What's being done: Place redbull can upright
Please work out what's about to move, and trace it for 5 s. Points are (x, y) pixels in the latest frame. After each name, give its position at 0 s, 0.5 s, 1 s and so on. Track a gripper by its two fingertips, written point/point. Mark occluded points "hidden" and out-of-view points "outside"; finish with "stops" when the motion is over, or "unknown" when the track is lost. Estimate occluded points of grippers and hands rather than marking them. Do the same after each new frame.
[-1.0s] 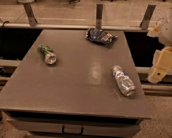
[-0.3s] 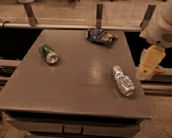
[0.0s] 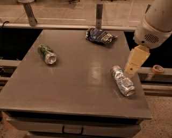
silver Red Bull can: (123, 81) (123, 81) (123, 81) (124, 80) (126, 78) (125, 74) (121, 58) (115, 44) (108, 39) (105, 42) (104, 47)
yellow two-finger gripper: (128, 76)/(135, 39) (119, 75)/(131, 44) (114, 77)/(127, 51) (113, 80)/(125, 60) (115, 81)/(124, 70) (116, 76)/(121, 70) (111, 61)/(116, 55) (106, 47)/(111, 40) (100, 43)/(104, 34) (99, 47)/(103, 37) (99, 53)/(102, 42)

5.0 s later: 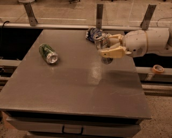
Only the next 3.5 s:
silver Red Bull can: (104, 47) (104, 54) (103, 59) (103, 61) (103, 63) stops
yellow two-finger gripper: (99, 53)/(102, 42) (100, 59)/(102, 49) (100, 64)/(102, 53) (100, 67)/(102, 54) (103, 74)/(103, 53) (112, 78)/(107, 49) (125, 75)/(119, 41) outside

